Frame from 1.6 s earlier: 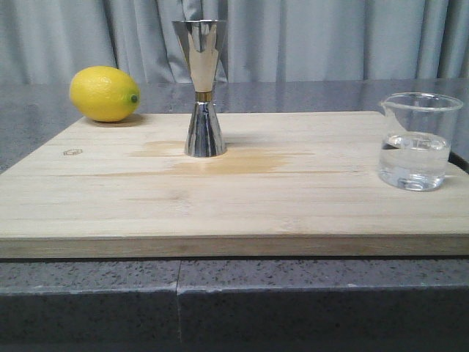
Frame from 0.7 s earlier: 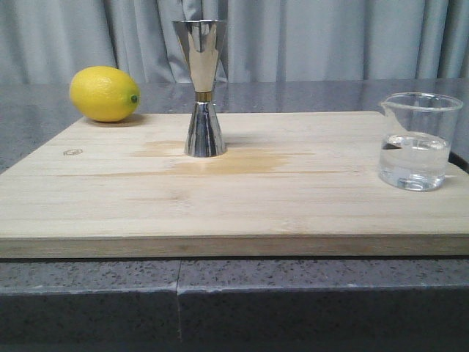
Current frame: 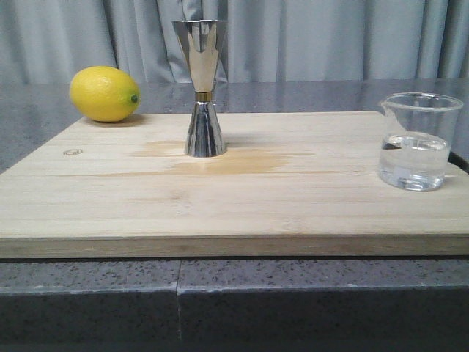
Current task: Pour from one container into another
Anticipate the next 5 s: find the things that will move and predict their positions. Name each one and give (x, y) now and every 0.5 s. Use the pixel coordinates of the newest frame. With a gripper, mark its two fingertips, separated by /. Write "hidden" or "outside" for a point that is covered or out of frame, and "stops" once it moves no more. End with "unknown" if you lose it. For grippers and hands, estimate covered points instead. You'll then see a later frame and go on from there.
steel jigger: (203, 88) (203, 88) (203, 88) (203, 88) (203, 88) (203, 88) (203, 88) (203, 88) (203, 88) (207, 70) (212, 51)
robot's left gripper: outside outside outside outside outside outside (56, 76)/(79, 79) (154, 108)/(171, 116) (207, 96)/(224, 104) (228, 92)/(237, 97) (239, 78)/(243, 79)

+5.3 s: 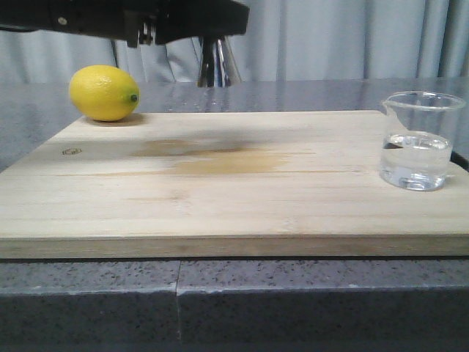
steel jigger: (215, 21) (217, 1) (217, 1) (216, 1) (216, 1) (216, 1) (217, 1) (223, 3) (231, 5) (243, 5) (244, 5)
small glass beaker: (418, 142) (418, 142) (415, 139) (412, 137) (411, 136) (405, 124) (389, 100) hidden hidden hidden hidden
robot's left gripper: (247, 16)/(251, 14) outside outside outside outside outside outside outside outside outside outside
robot's right gripper: outside (436, 148)/outside (419, 140)/(460, 129) (376, 153)/(416, 140) (365, 149)/(406, 136) (368, 146)/(403, 135) (355, 132)/(389, 120) (326, 8)/outside outside outside outside

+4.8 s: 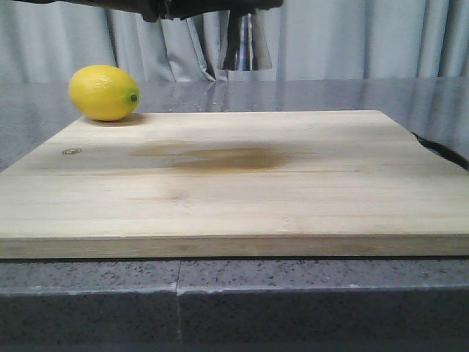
steel jigger: (244, 5) (244, 5) (245, 5) (245, 4) (245, 4) (245, 4) (245, 5) (241, 5) (237, 5) stops

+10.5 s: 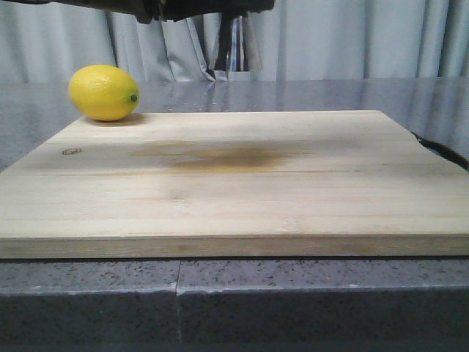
robot's right gripper: outside outside outside outside outside outside outside outside outside outside (342, 27)/(372, 16)

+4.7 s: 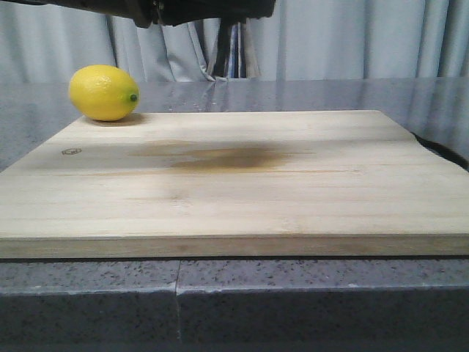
steel jigger: (234, 10) (234, 10) (233, 10) (233, 10) (233, 10) (233, 10) (233, 10) (233, 10) (229, 13) (211, 19) (191, 39)
small glass beaker: hidden (364, 45) (341, 100) (350, 92) (347, 99) stops
robot's left gripper: outside outside outside outside outside outside outside outside outside (237, 2)/(239, 2) (231, 48)/(234, 48)
robot's right gripper: outside (335, 61)/(364, 50) (311, 113)/(337, 103) (321, 103)/(347, 94) (319, 114)/(344, 104) (315, 114)/(340, 104) (315, 118)/(342, 107) (313, 119)/(352, 103) (348, 88)/(394, 70) outside outside

